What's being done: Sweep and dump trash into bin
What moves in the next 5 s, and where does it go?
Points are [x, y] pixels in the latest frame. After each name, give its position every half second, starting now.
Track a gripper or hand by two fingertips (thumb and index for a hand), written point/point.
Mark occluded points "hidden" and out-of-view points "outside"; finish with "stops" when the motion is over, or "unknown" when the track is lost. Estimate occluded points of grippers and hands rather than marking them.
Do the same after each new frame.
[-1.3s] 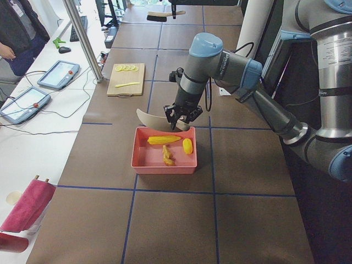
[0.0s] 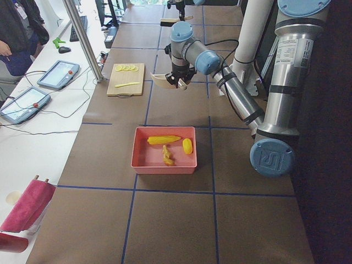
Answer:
beige dustpan: [167, 82] [169, 81] [170, 80] [170, 80] [171, 81] [172, 82] [173, 84] [174, 87] [174, 91] [174, 94] [174, 94]
hand brush with black bristles: [173, 22] [176, 25] [178, 27] [179, 30] [180, 33] stops
robot's left gripper: [177, 87]/[183, 86] [176, 85]/[182, 83] [176, 85]/[182, 83] [176, 85]/[182, 84] [176, 86]/[181, 84] [174, 87]/[180, 86] [176, 91]/[181, 90] [176, 96]/[181, 95] [173, 100]/[178, 100] [169, 98]/[179, 98] [167, 95]/[181, 96]
robot's right gripper: [185, 25]/[185, 23] [188, 28]/[188, 26] [190, 30]/[191, 28] [191, 31]/[192, 29] [190, 32]/[192, 26] [188, 29]/[189, 23] [181, 22]/[183, 17] [176, 15]/[178, 11] [175, 13]/[177, 9] stops

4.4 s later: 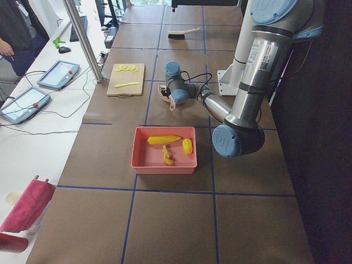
bystander's hand: [14, 53]/[11, 57] [14, 53]/[11, 57] [14, 53]/[12, 57] [19, 57]/[16, 62] [24, 61]/[21, 67] [29, 65]/[25, 72] [28, 62]/[24, 68] [26, 58]/[21, 64] [31, 53]/[27, 58] [35, 53]/[31, 58] [35, 56]/[32, 61]
robot's left gripper: [170, 99]/[177, 99] [167, 96]/[181, 97] [163, 91]/[177, 91] [149, 97]/[165, 92] [139, 134]/[152, 122] [147, 172]/[153, 155] [150, 191]/[153, 172] [151, 196]/[155, 176] [152, 199]/[156, 179] [150, 198]/[154, 178] [150, 197]/[154, 177]
robot's right gripper: [175, 13]/[177, 9] [175, 13]/[177, 9] [174, 10]/[176, 6] [176, 6]/[175, 1] [178, 2]/outside [177, 3]/outside [176, 3]/outside [176, 3]/outside [176, 3]/outside [178, 4]/[180, 0] [179, 3]/outside

